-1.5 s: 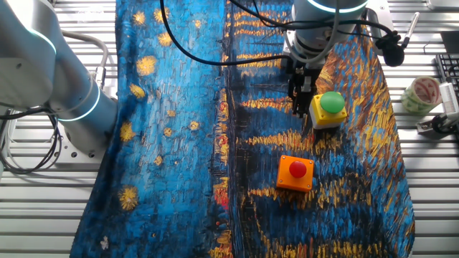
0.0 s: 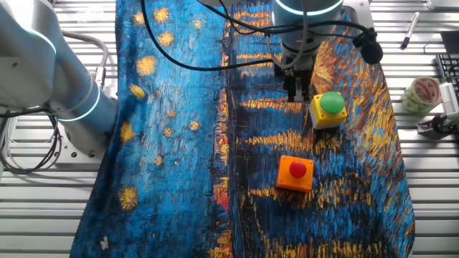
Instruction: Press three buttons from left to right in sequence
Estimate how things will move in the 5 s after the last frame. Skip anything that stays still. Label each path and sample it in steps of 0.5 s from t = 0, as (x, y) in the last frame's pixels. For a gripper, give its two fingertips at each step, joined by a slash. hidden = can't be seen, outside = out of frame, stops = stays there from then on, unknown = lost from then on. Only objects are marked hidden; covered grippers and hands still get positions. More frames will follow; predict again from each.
gripper: (294, 97)/(294, 97) (294, 97)/(294, 97) (294, 99)/(294, 99) (289, 112)/(289, 112) (285, 127)/(285, 127) (287, 136)/(287, 136) (289, 140)/(289, 140) (291, 145)/(291, 145) stops

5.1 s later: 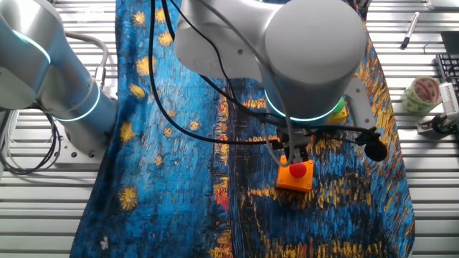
gripper: (289, 146)/(289, 146) (290, 147)/(290, 147) (290, 147)/(290, 147) (290, 147)/(290, 147) (291, 147)/(291, 147) (290, 147)/(290, 147) (290, 147)/(290, 147) (292, 150)/(292, 150) (297, 155)/(297, 155) (299, 160)/(299, 160) (301, 163)/(301, 163)

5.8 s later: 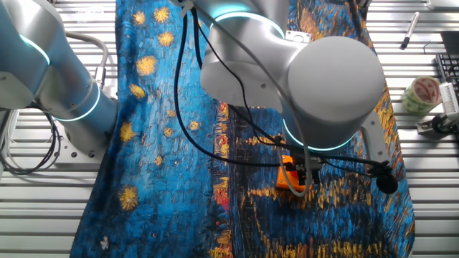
gripper: (302, 166)/(302, 166) (302, 167)/(302, 167) (302, 167)/(302, 167) (302, 168)/(302, 168) (302, 168)/(302, 168) (302, 169)/(302, 169) (303, 169)/(303, 169) (302, 171)/(302, 171) (302, 170)/(302, 170) (303, 165)/(303, 165) (309, 155)/(309, 155)

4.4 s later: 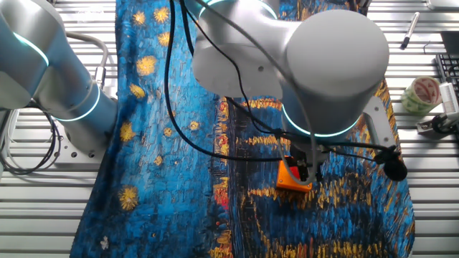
gripper: (303, 166)/(303, 166) (309, 157)/(309, 157) (317, 148)/(317, 148) (323, 141)/(323, 141) (330, 129)/(330, 129) (332, 118)/(332, 118) (333, 109)/(333, 109) (335, 103)/(335, 103) stops

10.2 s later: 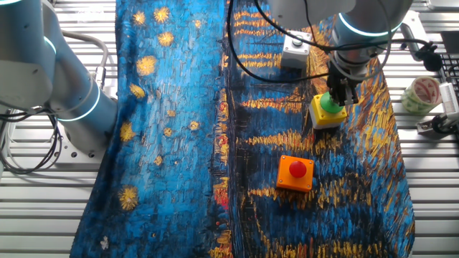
gripper: (334, 100)/(334, 100) (334, 101)/(334, 101) (335, 101)/(335, 101) (334, 101)/(334, 101) (337, 97)/(337, 97) (337, 94)/(337, 94) (336, 92)/(336, 92) (332, 84)/(332, 84) (318, 78)/(318, 78) (316, 73)/(316, 73) (316, 72)/(316, 72)

